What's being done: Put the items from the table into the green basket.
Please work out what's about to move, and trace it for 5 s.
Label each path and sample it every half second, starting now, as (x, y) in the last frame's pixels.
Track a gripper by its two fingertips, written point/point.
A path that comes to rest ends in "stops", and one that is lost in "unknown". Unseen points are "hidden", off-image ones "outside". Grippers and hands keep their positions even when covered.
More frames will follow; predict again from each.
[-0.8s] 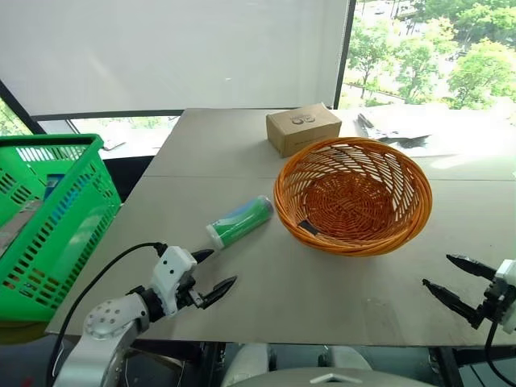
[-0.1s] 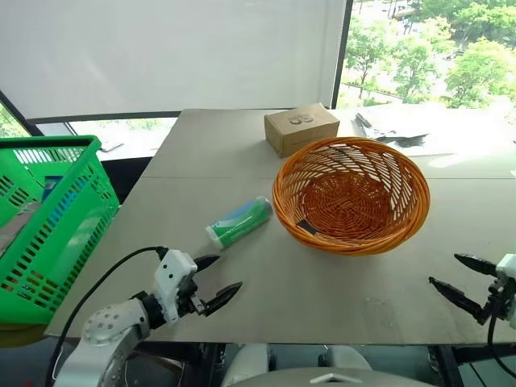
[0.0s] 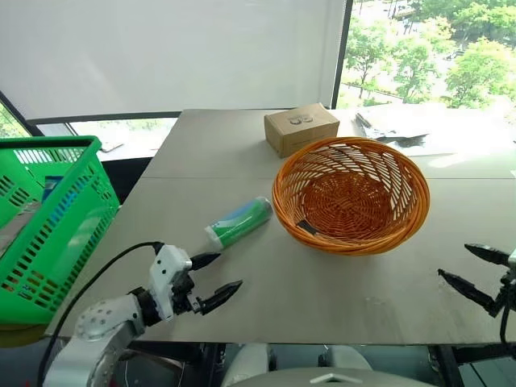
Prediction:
orange wicker basket: (351, 196) (350, 196) (361, 190) (426, 119) (452, 137) (464, 149) (450, 151) (439, 149) (440, 149) (444, 149) (453, 145)
green cylindrical package: (239, 223) (236, 223) (243, 220) (248, 219) (246, 219) (242, 218) (236, 221) (230, 225) (225, 221) (221, 215) (80, 120)
purple tissue pack: hidden hidden hidden (364, 214) (361, 214) (357, 213) (350, 212) (342, 212) (342, 212) (345, 213) (349, 213)
left gripper: (222, 254)/(243, 281) (206, 206)/(222, 246) (203, 199)/(223, 235) (217, 178)/(240, 214) (217, 183)/(241, 213) (220, 186)/(243, 211) (227, 198)/(238, 218) (228, 210)/(233, 230) (221, 210)/(237, 229) (212, 210)/(230, 221) (67, 128)/(97, 127)
right gripper: (464, 245)/(438, 271) (360, 226)/(360, 288) (365, 228)/(364, 259) (411, 161)/(401, 177) (397, 163)/(384, 192) (384, 181)/(372, 219) (382, 205)/(370, 246) (388, 204)/(372, 244) (389, 202)/(372, 241) (389, 200)/(371, 241) (340, 160)/(333, 208)

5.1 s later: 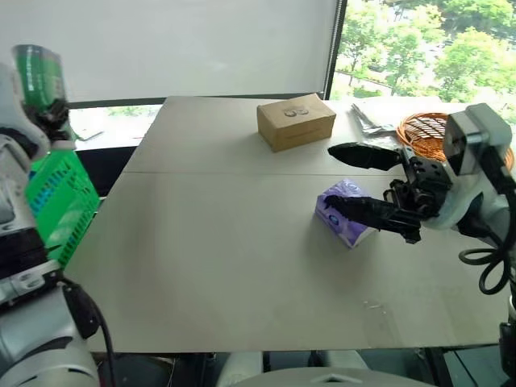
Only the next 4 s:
orange wicker basket: (455, 144) (481, 162) (462, 155) (413, 142) (387, 137) (383, 135) (406, 134) (461, 150) (475, 155)
green cylindrical package: (45, 97) (6, 174) (5, 201) hidden hidden hidden hidden (34, 200) hidden
purple tissue pack: (350, 213) (371, 219) (358, 214) (327, 208) (308, 206) (303, 206) (230, 128) (78, 103) (36, 184)
left gripper: (31, 108)/(64, 105) (0, 163)/(16, 163) (202, 170)/(221, 181) (307, 180)/(325, 195) (313, 186)/(320, 205) (309, 188)/(309, 210) (229, 106)/(239, 136) (63, 79)/(93, 111) (5, 101)/(25, 113)
right gripper: (327, 150)/(324, 200) (320, 148)/(314, 193) (379, 181)/(362, 215) (419, 219)/(393, 247) (429, 223)/(399, 252) (427, 215)/(398, 245) (382, 167)/(358, 204) (345, 144)/(329, 181) (339, 142)/(324, 180)

